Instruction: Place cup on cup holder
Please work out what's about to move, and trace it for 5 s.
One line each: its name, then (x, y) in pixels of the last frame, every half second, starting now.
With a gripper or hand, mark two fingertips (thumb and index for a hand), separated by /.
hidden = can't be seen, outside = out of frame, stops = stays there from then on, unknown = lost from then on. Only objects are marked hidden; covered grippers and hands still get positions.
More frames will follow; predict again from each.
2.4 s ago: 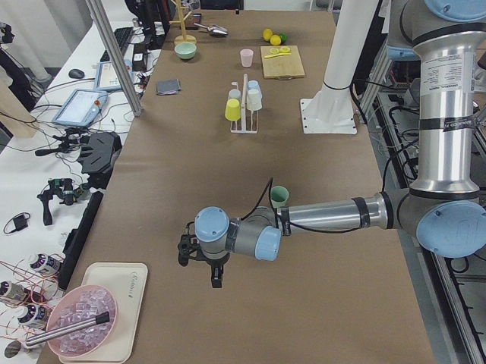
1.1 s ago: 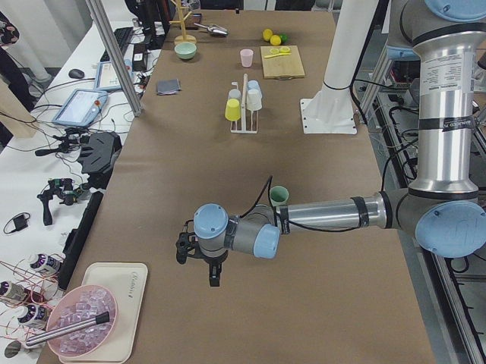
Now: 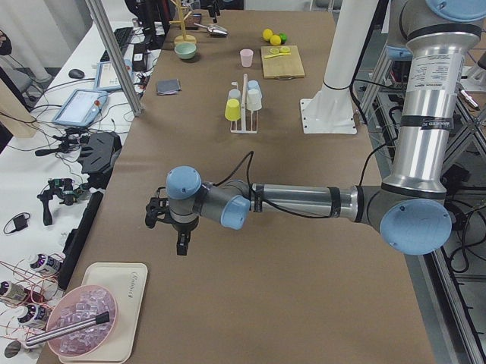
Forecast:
hand on the right: outside outside outside outside outside outside outside outside outside (62, 22)/(63, 27) (65, 37)/(67, 42)
robot's left gripper: (184, 251)/(189, 226) (169, 232)/(173, 209) (154, 212)/(159, 191) (156, 201)/(160, 181) (168, 191)/(171, 173) (188, 183)/(190, 166) (208, 185)/(211, 170) (224, 181)/(227, 167) (236, 188)/(239, 173) (244, 200)/(247, 185) (249, 204)/(252, 189)
robot's right gripper: (216, 22)/(219, 15) (217, 39)/(219, 31) (222, 47)/(224, 39) (226, 51)/(227, 43) (229, 55)/(230, 47) (233, 60)/(234, 52) (238, 63)/(238, 55) (241, 64)/(241, 57) (243, 63)/(243, 55) (245, 64)/(245, 56) (247, 65)/(247, 57)

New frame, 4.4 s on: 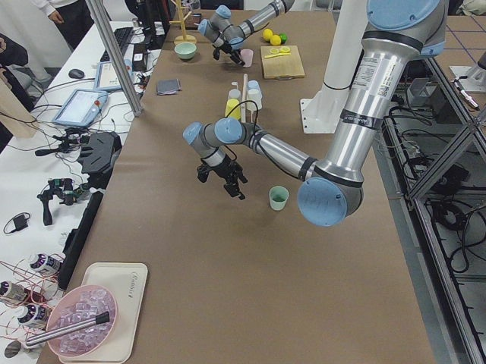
pink cup: (247, 58) (247, 58) (247, 58) (245, 55) (241, 51) (237, 46) (232, 34) (230, 29) (231, 32) stops
hand on the right: (61, 17)/(62, 23) (64, 33)/(66, 38) (67, 49)/(69, 53) (70, 60)/(74, 63) (74, 64)/(79, 67) (78, 68)/(84, 71) (79, 69)/(86, 73) (79, 69)/(86, 73) (79, 69)/(86, 73) (83, 66)/(90, 69) (98, 52)/(104, 55)
robot's left gripper: (243, 198)/(245, 182) (249, 204)/(251, 188) (250, 202)/(253, 186) (253, 202)/(255, 185) (258, 204)/(260, 188) (262, 208)/(265, 192) (266, 207)/(268, 191) (271, 209)/(273, 193) (275, 211)/(277, 195) (278, 210)/(280, 195) (281, 209)/(283, 193)
robot's right gripper: (244, 63)/(245, 56) (246, 65)/(246, 57) (247, 65)/(248, 57) (248, 65)/(248, 58) (247, 63)/(247, 58) (238, 53)/(238, 48) (229, 37)/(229, 34) (230, 33)/(229, 31) (232, 37)/(230, 35) (231, 41)/(227, 40) (230, 42)/(225, 42)

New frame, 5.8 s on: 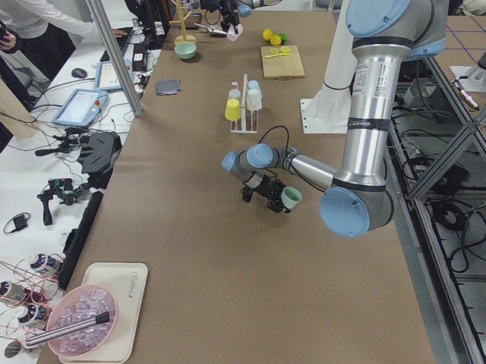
green cup: (290, 199) (277, 195) (263, 192) (247, 187) (219, 178) (194, 168) (178, 150) (162, 133) (159, 115) (174, 97) (189, 79)
pink cup: (235, 32) (233, 27) (232, 22) (230, 18) (228, 24) (226, 30) (227, 37) (228, 44) (228, 49) hidden hidden
hand on the right: (121, 31)/(128, 33) (106, 44)/(112, 47) (91, 57)/(97, 61) (79, 68)/(84, 72) stops
robot's left gripper: (289, 212)/(291, 200) (290, 212)/(292, 200) (279, 211)/(280, 199) (246, 201)/(247, 188) (214, 190)/(215, 177) (188, 185)/(190, 171) (167, 169)/(169, 156) (151, 150)/(153, 137) (146, 118)/(150, 102) (162, 96)/(167, 82) (181, 85)/(186, 71)
robot's right gripper: (237, 34)/(230, 37) (241, 24)/(234, 30) (241, 17)/(233, 25) (234, 15)/(225, 24) (231, 16)/(222, 24) (233, 25)/(223, 32) (234, 33)/(224, 39) (234, 38)/(224, 44) (234, 44)/(224, 49) (232, 49)/(221, 54) (232, 56)/(222, 61)

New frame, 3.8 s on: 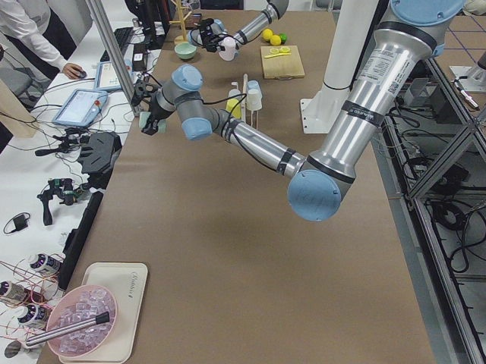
green cup: (153, 122) (168, 104) (183, 86) (199, 72) (215, 75) (229, 76) (239, 77) (244, 82) (248, 87) (251, 91) (250, 94)
pink cup: (228, 49) hidden hidden hidden hidden hidden (234, 83) (234, 85) (234, 88) stops
robot's left gripper: (144, 131)/(147, 116) (154, 102)/(159, 87) (175, 90)/(180, 76) (190, 78)/(196, 64) (205, 81)/(211, 68) (219, 83)/(224, 70) (234, 86)/(239, 73) (242, 93)/(246, 81) (243, 94)/(247, 83) (242, 97)/(246, 85) (242, 100)/(246, 89)
robot's right gripper: (235, 42)/(225, 48) (232, 47)/(222, 52) (232, 53)/(222, 59) (233, 60)/(222, 65) (237, 65)/(227, 71) (242, 68)/(233, 74) (243, 69)/(234, 75) (243, 68)/(230, 77) (239, 62)/(225, 70) (237, 47)/(223, 56) (238, 30)/(226, 42)

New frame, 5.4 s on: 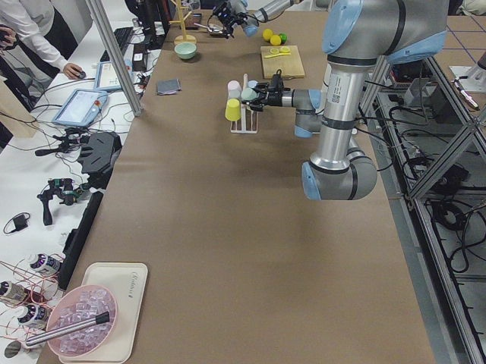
green cup: (250, 96) (251, 102) (253, 108) (254, 113) stops
hand on the right: (77, 69)/(83, 74) (78, 69)/(83, 73) (78, 69)/(84, 73) (77, 66)/(82, 70) (71, 51)/(71, 57) outside outside outside outside outside outside
robot's left gripper: (241, 101)/(245, 91) (240, 100)/(244, 88) (240, 99)/(245, 85) (224, 92)/(229, 76) (204, 96)/(209, 80) (182, 120)/(188, 105) (166, 165)/(172, 148) (160, 190)/(165, 172) (158, 209)/(164, 190) (166, 234)/(173, 213) (175, 261)/(184, 238)
robot's right gripper: (245, 23)/(233, 36) (256, 14)/(245, 28) (252, 20)/(243, 32) (253, 25)/(249, 34) (255, 24)/(253, 31) (254, 23)/(256, 26) (254, 24)/(257, 25) (253, 25)/(254, 25) (249, 25)/(250, 22) (241, 23)/(243, 17) (240, 22)/(242, 16)

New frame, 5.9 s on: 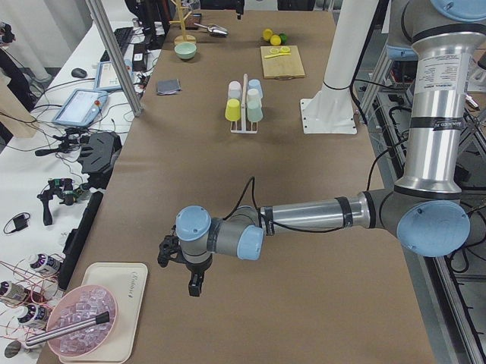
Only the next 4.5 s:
robot's left gripper: (197, 290)/(204, 264) (206, 299)/(210, 271) (207, 303)/(213, 275) (205, 301)/(211, 274) (194, 296)/(200, 269) (190, 287)/(195, 260) (199, 280)/(203, 254) (205, 285)/(209, 259) stops
robot's right gripper: (239, 19)/(241, 14) (239, 15)/(240, 9) (241, 14)/(242, 8) (241, 14)/(242, 8) (240, 13)/(241, 7) (239, 13)/(240, 7) stops

